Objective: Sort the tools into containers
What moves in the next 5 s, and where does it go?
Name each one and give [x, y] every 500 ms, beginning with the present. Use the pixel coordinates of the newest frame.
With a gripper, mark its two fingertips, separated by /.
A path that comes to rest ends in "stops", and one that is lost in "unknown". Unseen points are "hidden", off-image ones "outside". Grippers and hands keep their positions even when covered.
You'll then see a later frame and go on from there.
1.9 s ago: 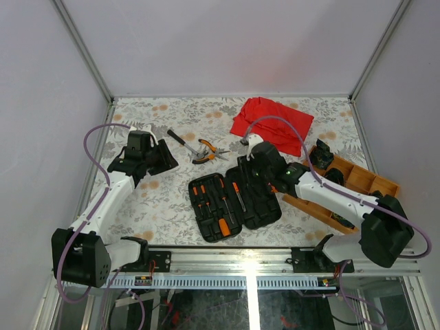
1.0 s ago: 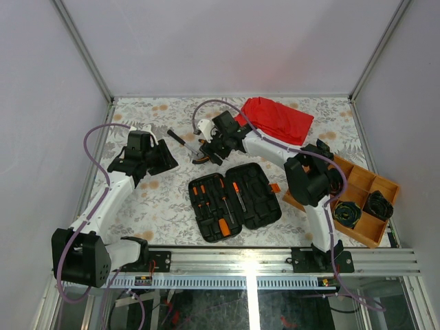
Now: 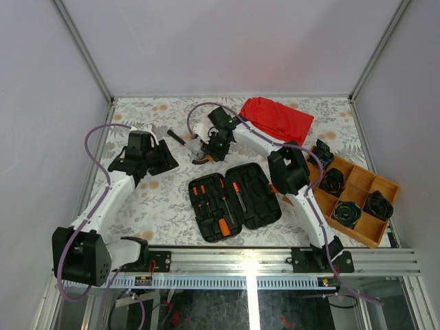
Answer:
orange-handled pliers: [210, 153] [214, 156] [220, 152] [229, 153] [242, 164] [255, 175] [263, 188] [263, 196] stops
small claw hammer: [186, 144] [192, 142] [205, 136] [212, 132] stops
robot's left gripper: [168, 166]/[176, 163] [169, 166]/[177, 164] [169, 166]/[177, 164] [169, 166]/[177, 164] [169, 167]/[177, 164] [169, 167]/[177, 164] [170, 167]/[178, 164] [170, 167]/[178, 164] [170, 167]/[178, 164] [175, 175]/[183, 172] [191, 199]/[201, 195]
robot's right gripper: [216, 160]/[218, 153] [223, 163]/[224, 159] [231, 158]/[232, 155] [235, 152]/[237, 149] [246, 167]/[248, 164] [260, 181]/[263, 180] [267, 197]/[270, 196] [265, 205]/[268, 204] [264, 207]/[267, 206] [264, 205]/[273, 202] [264, 201]/[273, 198]

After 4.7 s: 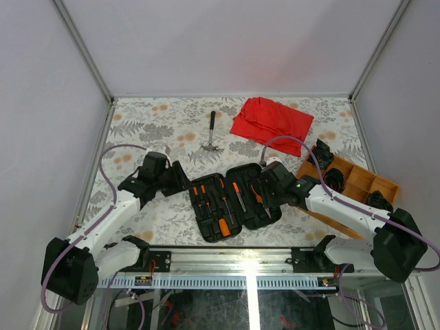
orange-handled pliers: [261, 197] [261, 197] [262, 197] [262, 197] [261, 197] [260, 197] [259, 197] [258, 197] [253, 193] stops
black tool case: [234, 201] [234, 201] [235, 201] [236, 200] [235, 199] [235, 199] [233, 199] [232, 198] [227, 197] stops
robot's left gripper: [184, 188]/[193, 185] [194, 200]/[204, 196] [198, 200]/[204, 197] [198, 195]/[201, 194] [195, 193]/[200, 190] [186, 195]/[196, 190] [189, 199]/[196, 195] [191, 194]/[193, 193] [185, 196]/[186, 195] stops
robot's right gripper: [264, 202]/[273, 199] [264, 200]/[273, 197] [263, 199]/[273, 196] [266, 196]/[276, 193] [264, 195]/[274, 192] [264, 195]/[275, 192] [264, 197]/[274, 194] [264, 197]/[275, 194] [264, 197]/[275, 194] [259, 200]/[268, 198] [251, 191]/[259, 189]

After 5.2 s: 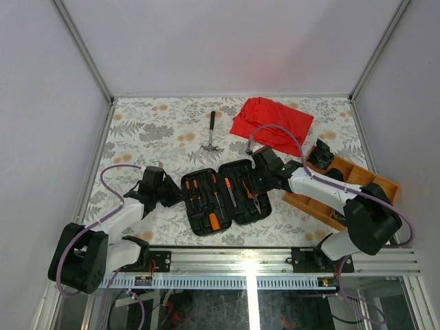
robot's right gripper: [250, 190]/[256, 188] [249, 191]/[254, 189] [247, 194]/[249, 193] [248, 186]/[252, 185] [253, 196]/[255, 195] [254, 198]/[254, 198] [254, 202]/[254, 202] stops

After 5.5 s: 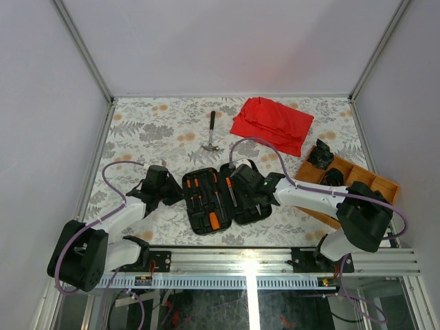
robot's right gripper: [244, 203]/[249, 200] [248, 192]/[255, 190] [251, 197]/[259, 195] [255, 196]/[256, 195] [255, 191]/[257, 190] [249, 192]/[254, 189] [246, 188]/[250, 186] [247, 186]/[248, 185] [248, 180]/[249, 180] [247, 186]/[248, 185] [244, 182]/[250, 179]

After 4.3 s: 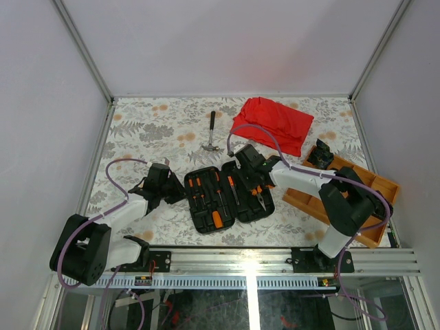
robot's right gripper: [247, 185]/[248, 184] [246, 185]/[248, 183] [249, 178]/[255, 175] [256, 192]/[258, 191] [256, 193]/[256, 193] [256, 197]/[256, 197] [254, 187]/[255, 186] [248, 187]/[250, 186] [249, 187]/[249, 187] [250, 186]/[252, 185] [256, 185]/[258, 185]

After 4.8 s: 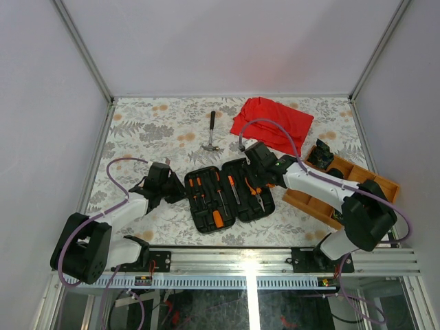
robot's left gripper: [189, 194]/[190, 193] [189, 194]/[190, 193] [189, 194]/[190, 194] [189, 194]/[190, 194] [189, 194]/[190, 193] [189, 194]/[190, 194] [181, 188]/[188, 185] [200, 177]/[208, 174] [237, 176]/[243, 175] [243, 183]/[247, 182] [243, 183]/[245, 182]
robot's right gripper: [254, 182]/[256, 181] [258, 188]/[258, 187] [258, 189]/[258, 189] [258, 192]/[258, 191] [258, 192]/[258, 192] [255, 189]/[257, 188] [256, 180]/[257, 180] [255, 181]/[255, 181] [254, 177]/[254, 177] [256, 178]/[256, 178] [257, 180]/[257, 180]

